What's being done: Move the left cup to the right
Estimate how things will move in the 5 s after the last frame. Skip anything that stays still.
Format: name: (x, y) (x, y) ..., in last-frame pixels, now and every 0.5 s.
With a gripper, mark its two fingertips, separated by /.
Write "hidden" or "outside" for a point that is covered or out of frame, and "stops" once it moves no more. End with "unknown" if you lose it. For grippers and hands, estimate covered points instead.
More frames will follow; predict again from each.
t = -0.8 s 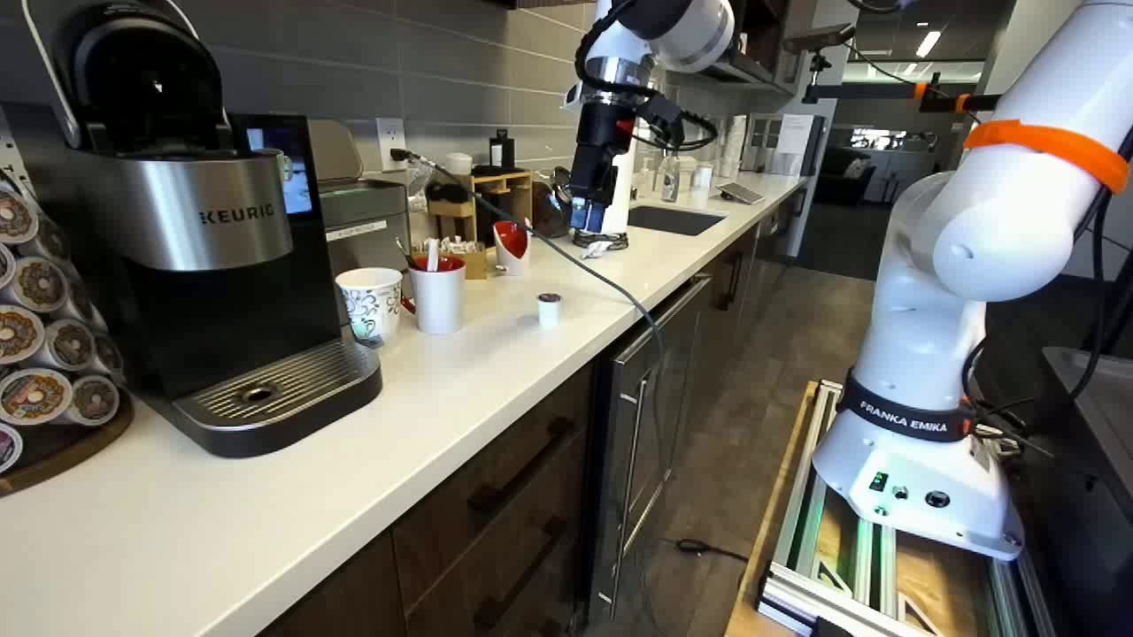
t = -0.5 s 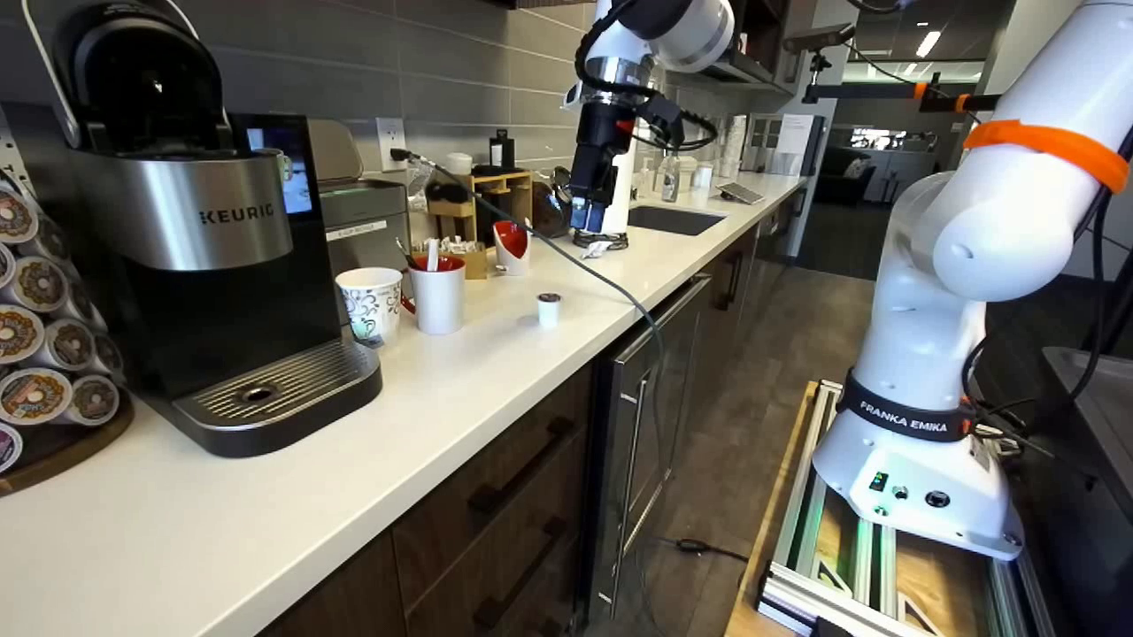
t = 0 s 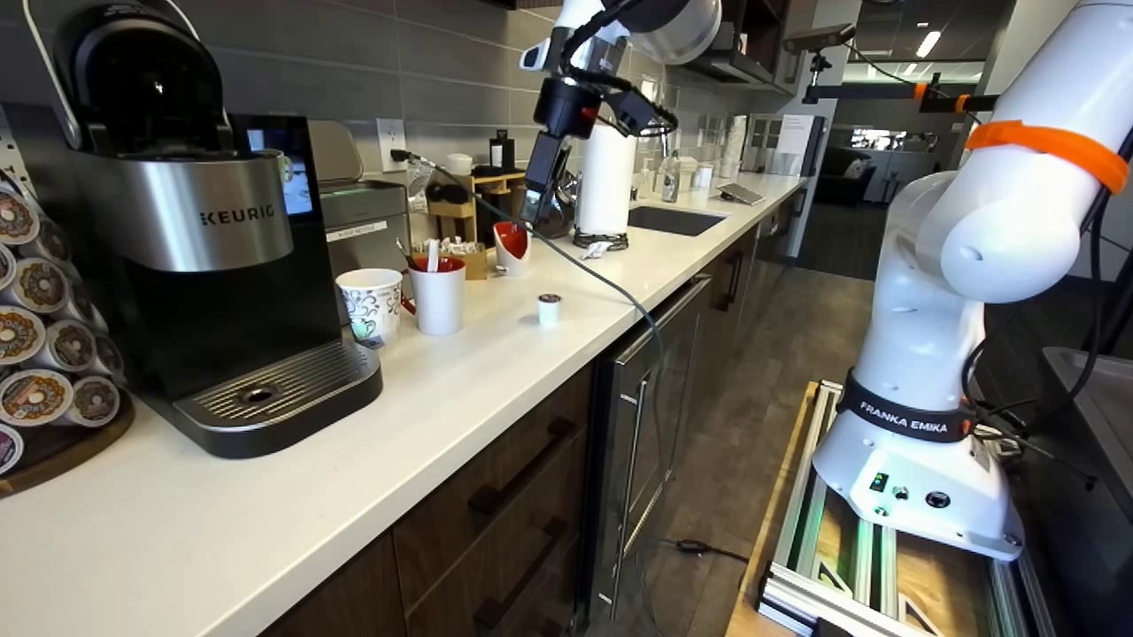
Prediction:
gripper: (540, 216)/(530, 222) (453, 187)/(458, 216) (380, 192)/(399, 239) (373, 237)/(395, 281) (391, 263)/(408, 295) (392, 278)/(395, 284) (391, 293)/(392, 293) (392, 279)/(405, 300) (372, 245)/(405, 294) (357, 241)/(384, 289) (365, 290)/(380, 318)

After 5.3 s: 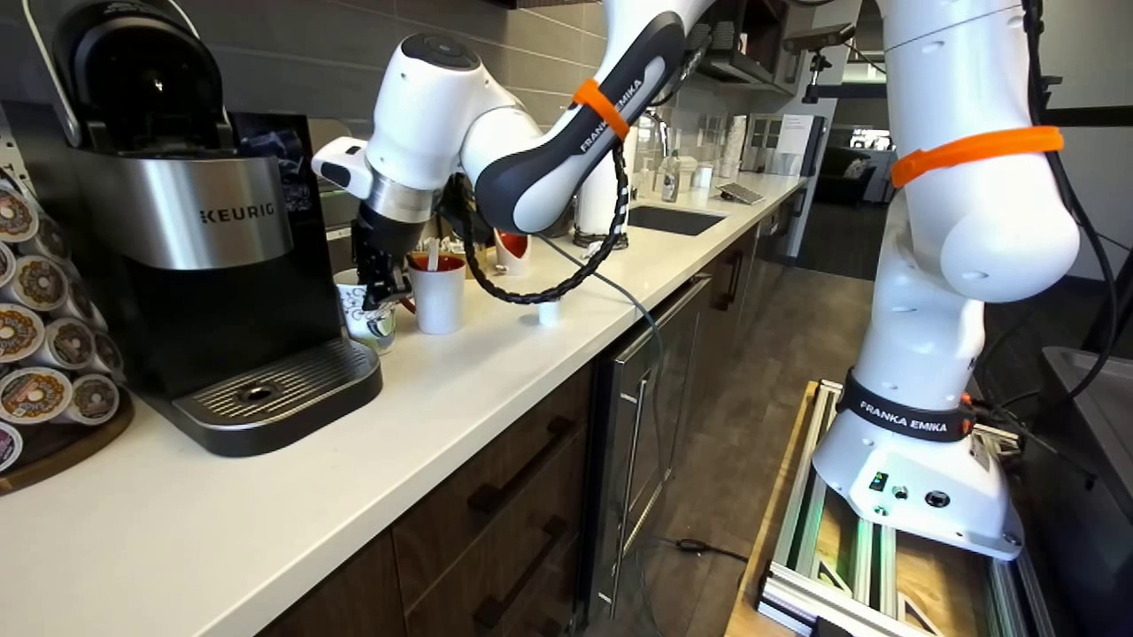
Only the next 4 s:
patterned paper cup: (365, 308) (361, 286) (408, 210) (458, 131) (490, 133) (506, 206) (513, 253) (506, 262) (503, 267)
gripper: (362, 294)/(369, 308) (361, 274)/(361, 276) (360, 221)/(360, 223) (407, 77)/(406, 77) (518, 138)/(518, 139) (510, 229)/(509, 230) (502, 239)/(501, 240) (493, 255)/(488, 260) (527, 195)/(509, 207)

